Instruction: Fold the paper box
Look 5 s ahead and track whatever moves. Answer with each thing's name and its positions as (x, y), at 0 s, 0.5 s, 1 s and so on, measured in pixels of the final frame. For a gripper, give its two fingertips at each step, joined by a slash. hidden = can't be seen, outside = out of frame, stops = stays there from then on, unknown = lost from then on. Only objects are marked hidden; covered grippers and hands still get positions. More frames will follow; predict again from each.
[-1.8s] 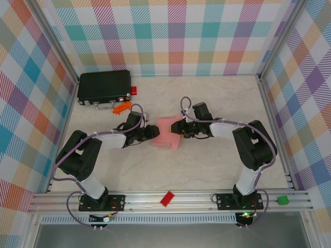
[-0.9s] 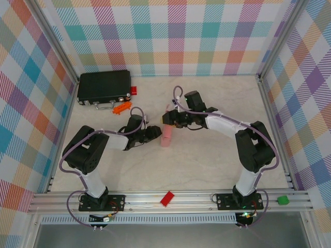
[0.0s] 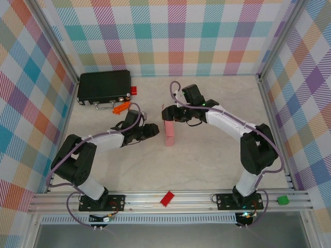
pink paper box: (169, 128) (169, 128) (167, 128) (164, 128) (162, 128) (162, 129) (165, 130) (168, 132) stops
robot's left gripper: (152, 133)/(158, 131) (147, 130)/(157, 126) (148, 123)/(161, 118) (152, 121)/(167, 121) (156, 123)/(168, 126) (158, 123)/(165, 126) (165, 126)/(169, 131) (168, 129)/(169, 136) (168, 125)/(169, 138) (168, 122)/(169, 137) (161, 108)/(167, 126)
robot's right gripper: (162, 117)/(169, 118) (184, 125)/(191, 127) (173, 140)/(179, 141) (166, 138)/(173, 139) (183, 135)/(190, 138) (190, 135)/(198, 138) (197, 137)/(204, 140) (198, 139)/(205, 142) (198, 139)/(205, 143) (198, 140)/(206, 143) (198, 134)/(206, 137)

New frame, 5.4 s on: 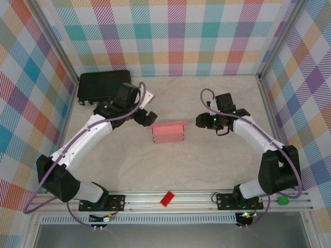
robot's left gripper: (138, 104)/(153, 115) (134, 119)/(147, 126) (138, 126)/(147, 129) (141, 129)/(148, 132) (144, 130)/(150, 132) (146, 128)/(152, 130) stops
robot's right gripper: (198, 123)/(206, 124) (194, 120)/(201, 119) (190, 125)/(195, 121) (186, 126)/(190, 122) (185, 126)/(189, 122) (185, 126)/(189, 123) stops

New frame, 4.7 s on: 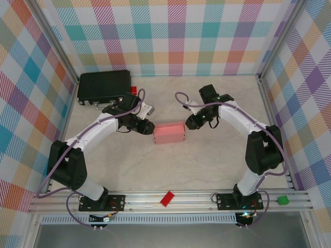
robot's right gripper: (187, 127)/(189, 125) (186, 127)/(188, 125) (185, 127)/(187, 126) (184, 128)/(185, 127) (184, 128)/(185, 128) stops

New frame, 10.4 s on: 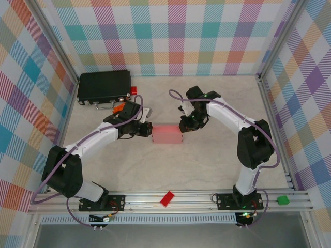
pink paper box: (167, 134) (167, 134) (167, 134) (167, 134) (167, 134) (167, 134) (167, 135) (167, 136) (167, 139) stops
robot's left gripper: (151, 131)/(151, 131) (150, 132)/(151, 132) (151, 132)/(151, 132) (151, 132)/(151, 132) (148, 132)/(151, 133) (147, 126)/(154, 127) (150, 128)/(155, 128) (151, 131)/(154, 132) (149, 139)/(154, 139) (148, 143)/(153, 144) (147, 144)/(154, 144)
robot's right gripper: (182, 132)/(184, 132) (181, 133)/(186, 132) (180, 129)/(185, 128) (179, 129)/(184, 128) (179, 131)/(184, 130) (179, 131)/(184, 130) (179, 132)/(184, 131) (179, 135)/(184, 135) (180, 142)/(184, 142) (182, 144)/(187, 143) (181, 143)/(187, 142)

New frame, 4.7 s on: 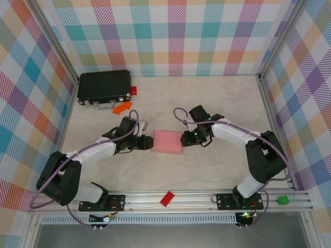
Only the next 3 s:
robot's left gripper: (147, 143)/(153, 143) (144, 142)/(154, 142) (114, 126)/(132, 127) (97, 127)/(116, 125) (99, 127)/(117, 123) (102, 124)/(119, 122) (105, 124)/(122, 122)
robot's right gripper: (183, 144)/(188, 143) (183, 141)/(189, 141) (212, 125)/(221, 126) (224, 125)/(236, 128) (222, 123)/(235, 125) (220, 120)/(233, 120) (218, 120)/(234, 119)

